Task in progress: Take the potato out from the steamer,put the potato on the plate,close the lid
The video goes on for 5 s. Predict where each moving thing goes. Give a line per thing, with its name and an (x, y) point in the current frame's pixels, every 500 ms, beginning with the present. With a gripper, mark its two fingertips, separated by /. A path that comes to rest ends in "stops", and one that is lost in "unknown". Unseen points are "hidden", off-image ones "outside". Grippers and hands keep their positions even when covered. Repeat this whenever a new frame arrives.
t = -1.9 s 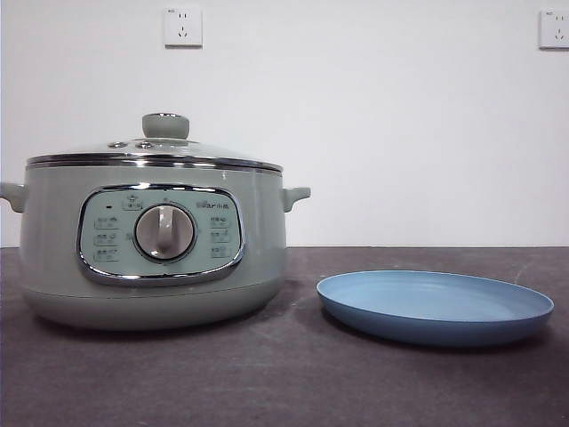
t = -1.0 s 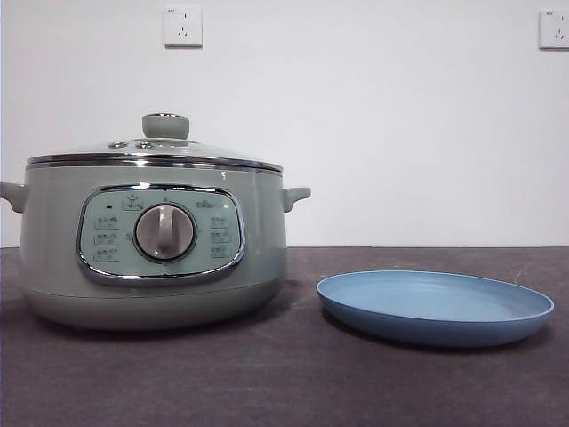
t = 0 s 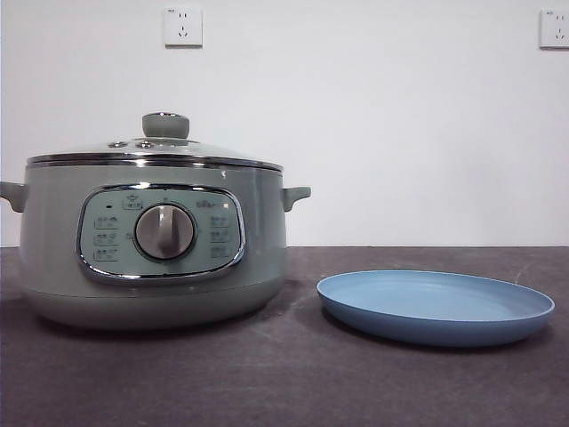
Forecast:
glass lid with green knob: (156, 150) (156, 150) (156, 150) (156, 150) (155, 150) (150, 132) (148, 120) hidden hidden hidden hidden
left gripper: outside outside (118, 67)/(175, 32) (137, 122)/(196, 103) (146, 134)/(192, 131) (142, 108)/(185, 110) (140, 91)/(182, 94) outside outside outside outside
right gripper: outside outside outside outside outside outside outside outside (140, 75)/(217, 101) (113, 205)/(183, 219) (156, 181)/(194, 179)

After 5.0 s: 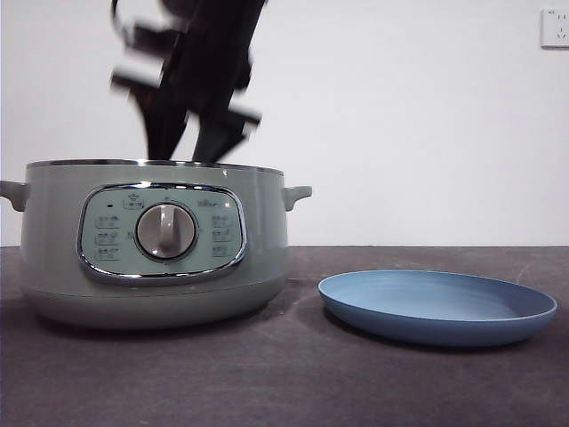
glass lid with green knob: hidden hidden hidden hidden hidden hidden hidden hidden (153, 1) (154, 72) (155, 143)
orange-brown potato: hidden hidden hidden (425, 150) (423, 278) (436, 278) stops
left gripper: outside outside outside outside outside outside outside outside outside (143, 41)/(186, 39) (148, 122)/(190, 121)
right gripper: (156, 181)/(194, 179) outside outside (402, 138)/(447, 123) (398, 266)/(439, 254) (411, 264)/(453, 255) (398, 259)/(463, 256) (402, 149)/(468, 159) (462, 0)/(517, 14) (493, 0)/(550, 11) (493, 0)/(550, 11)

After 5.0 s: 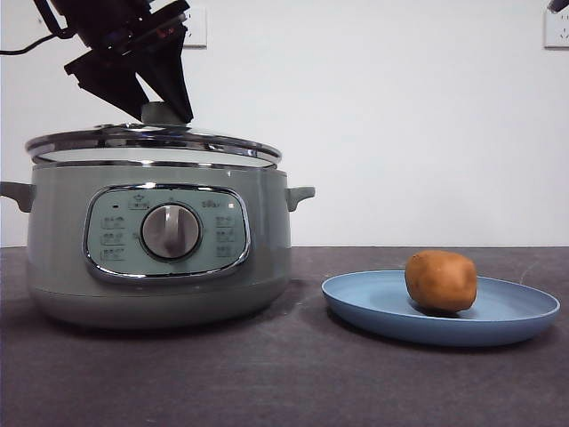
glass lid with green knob: (155, 142) (170, 148) (160, 150) stops
left gripper: (148, 122)/(189, 121) (161, 129)/(203, 128) (152, 135)/(196, 134) (142, 78)/(196, 62) outside outside outside outside outside outside outside

